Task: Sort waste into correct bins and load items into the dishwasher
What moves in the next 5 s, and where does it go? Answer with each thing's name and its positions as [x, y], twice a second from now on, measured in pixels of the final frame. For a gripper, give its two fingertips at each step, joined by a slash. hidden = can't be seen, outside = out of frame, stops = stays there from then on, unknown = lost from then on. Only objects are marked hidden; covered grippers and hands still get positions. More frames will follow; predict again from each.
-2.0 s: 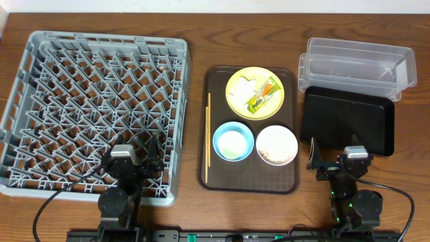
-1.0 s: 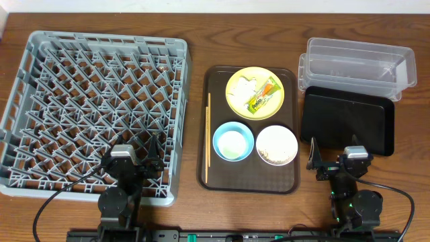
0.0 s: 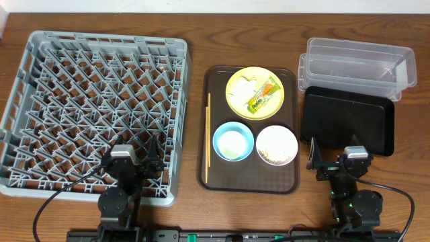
crumpled white napkin: [243, 90] [243, 90] [243, 90] [243, 90] [243, 90] [253, 80] [266, 66] [285, 73] [309, 94] [333, 114] [333, 114]
left gripper: [119, 136]/[154, 136] [115, 141]/[151, 140] [112, 144]/[148, 143] [113, 139]/[149, 139] stops
right gripper: [313, 138]/[354, 136] [313, 124]/[353, 122] [306, 108]/[343, 104] [273, 81]/[299, 69] [245, 88]/[255, 75] [252, 83]/[257, 72] [266, 72]/[271, 65] [279, 73]/[289, 68] [291, 82]/[310, 78] [302, 91]/[332, 88] [324, 103]/[348, 112]

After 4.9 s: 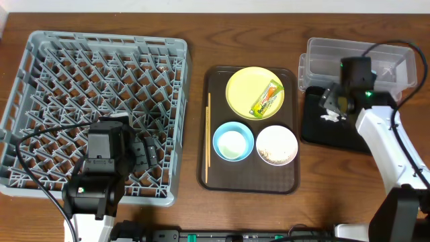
crumpled white napkin: [333, 114] [333, 114] [333, 114] hidden [349, 85] [355, 55] [344, 66] [341, 71] stops
right gripper: [323, 101]/[348, 110] [325, 111]/[346, 119] [326, 112]/[345, 120] [330, 111]/[336, 113] [339, 95]/[345, 94] [348, 61]/[354, 60] [331, 66]/[356, 67] [286, 78]/[316, 79] [259, 90]/[285, 91] [261, 96]/[278, 96] [264, 101]/[271, 101]

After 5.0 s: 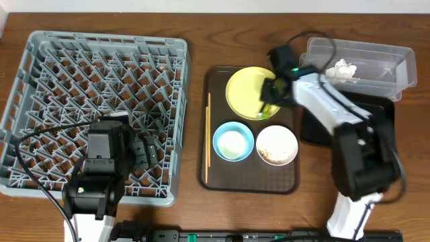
green and orange snack wrapper: [270, 102] [316, 90] [354, 80] [356, 80] stops
pinkish white bowl: [277, 145] [277, 145] [277, 145] [277, 145] [277, 145] [277, 145] [279, 147] [281, 149] [301, 133] [327, 112] [328, 110]
rice and food scraps: [276, 147] [276, 147] [276, 147] [276, 147] [276, 147] [276, 147] hidden hidden hidden [331, 118] [333, 120]
right gripper: [264, 101]/[271, 101] [313, 74]/[328, 83] [344, 60]/[364, 73] [304, 102]/[318, 97] [266, 143]/[275, 120] [259, 156]/[264, 135] [259, 155]/[264, 141] [260, 155]/[265, 147] [283, 132]/[289, 129] [312, 103]/[318, 106] [321, 99]/[325, 104]

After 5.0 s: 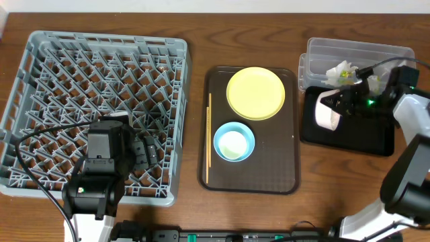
pinkish white bowl: [328, 110] [328, 106] [357, 104] [374, 109] [346, 104] [313, 100] [276, 88] hidden [260, 89] stops
rice and food scraps: [333, 120] [333, 120] [343, 119] [352, 121] stops
white cup: [232, 144] [232, 144] [232, 144] [232, 144] [232, 144] [232, 144] [232, 144] [232, 144] [232, 144] [232, 144] [239, 129]
left gripper: [113, 136]/[149, 136] [113, 136]/[149, 136] [113, 136]/[149, 136] [113, 136]/[149, 136] [113, 138]/[149, 138] [113, 138]/[149, 138] [113, 138]/[149, 138] [113, 138]/[149, 138] [113, 138]/[149, 138] [113, 138]/[149, 138] [120, 127]/[154, 128]
right gripper: [321, 99]/[325, 104] [329, 96]/[331, 100] [363, 94]/[362, 99] [381, 99]/[379, 103] [353, 93]/[352, 98] [314, 91]/[316, 96] [265, 95]/[269, 93] [241, 101]/[247, 97] [239, 101]/[247, 97] [239, 136]/[249, 133] [249, 124]/[256, 125]

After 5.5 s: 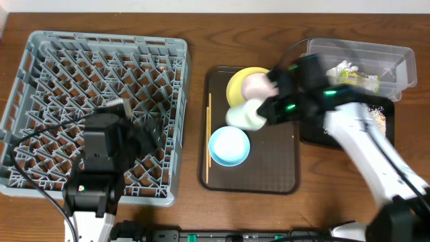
white cup: [246, 115] [250, 106] [246, 106] [247, 107] [245, 108] [242, 107] [240, 106] [237, 104] [235, 105] [221, 98] [204, 89]
left gripper: [126, 116]/[159, 118] [172, 104]/[185, 107] [212, 104]/[209, 106] [230, 111]/[226, 111] [234, 110]/[229, 110] [234, 108]/[229, 109] [234, 106]/[230, 108] [234, 104]/[230, 106] [237, 106]/[232, 108] [224, 99]/[219, 102] [208, 90]/[203, 94]
right gripper: [258, 111]/[263, 116] [261, 102]/[264, 106] [257, 100]/[259, 103] [259, 101]/[261, 104] [255, 103]/[257, 106] [252, 101]/[254, 104] [249, 98]/[251, 102] [246, 96]/[249, 99] [244, 97]/[246, 100] [248, 95]/[250, 98] [254, 92]/[256, 96]

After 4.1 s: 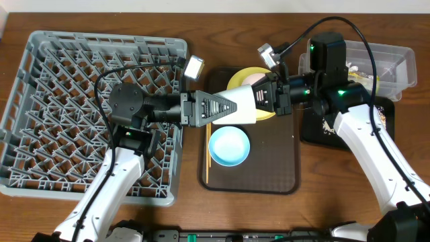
white cup: [234, 105] [218, 96] [201, 87] [165, 79] [122, 84] [103, 104] [108, 125] [112, 142] [113, 140] stops
left gripper: [237, 107]/[232, 108] [221, 98]/[216, 100] [204, 88]/[200, 92] [169, 78]/[166, 84] [126, 84]/[121, 85] [109, 105]/[99, 99] [116, 123]/[102, 124] [122, 138]/[103, 143] [123, 136]/[103, 141] [125, 135]/[103, 140] [127, 127]/[102, 133]
right gripper: [243, 97]/[246, 100] [249, 94]/[252, 98] [255, 92]/[257, 96] [263, 99]/[266, 102] [275, 116]/[278, 118] [286, 124]/[290, 126] [290, 125]/[294, 127] [294, 126]/[297, 128] stops

